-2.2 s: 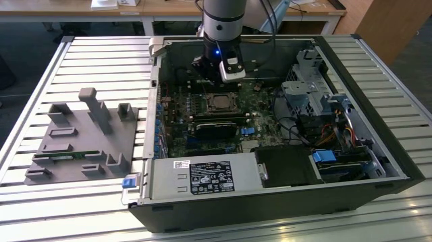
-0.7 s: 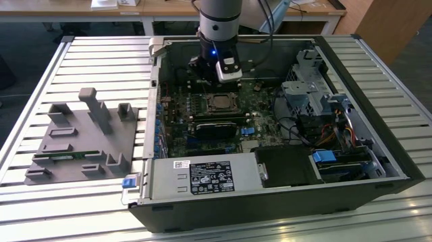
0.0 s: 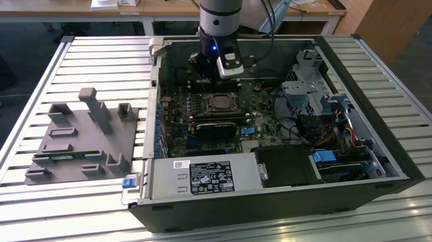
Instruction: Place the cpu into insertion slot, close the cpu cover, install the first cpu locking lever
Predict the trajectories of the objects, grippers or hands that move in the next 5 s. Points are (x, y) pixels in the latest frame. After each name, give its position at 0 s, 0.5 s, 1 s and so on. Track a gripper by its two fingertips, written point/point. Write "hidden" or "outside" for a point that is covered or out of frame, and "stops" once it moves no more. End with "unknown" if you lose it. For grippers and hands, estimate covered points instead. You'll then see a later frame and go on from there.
gripper: (214, 91)/(214, 91) (215, 88)/(214, 88) (214, 88)/(214, 88) (214, 88)/(214, 88) (213, 88)/(213, 88) (213, 88)/(213, 88) (211, 89)/(211, 89) (209, 89)/(209, 89) (209, 89)/(209, 89) stops

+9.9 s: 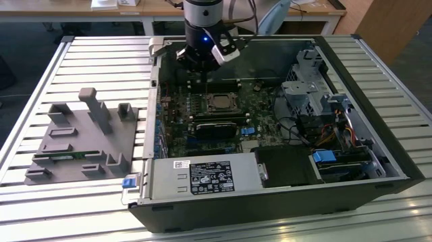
metal CPU locking lever: (207, 87) (213, 89) (217, 89) stops
gripper: (204, 84)/(204, 84) (207, 84)/(207, 84) (213, 84)/(213, 84) (214, 85)/(214, 85) (215, 86)/(214, 86) (216, 87)/(216, 87) (217, 88)/(217, 88) (218, 88)/(218, 88) (220, 88)/(220, 88) (221, 88)/(221, 88) (223, 89)/(223, 89)

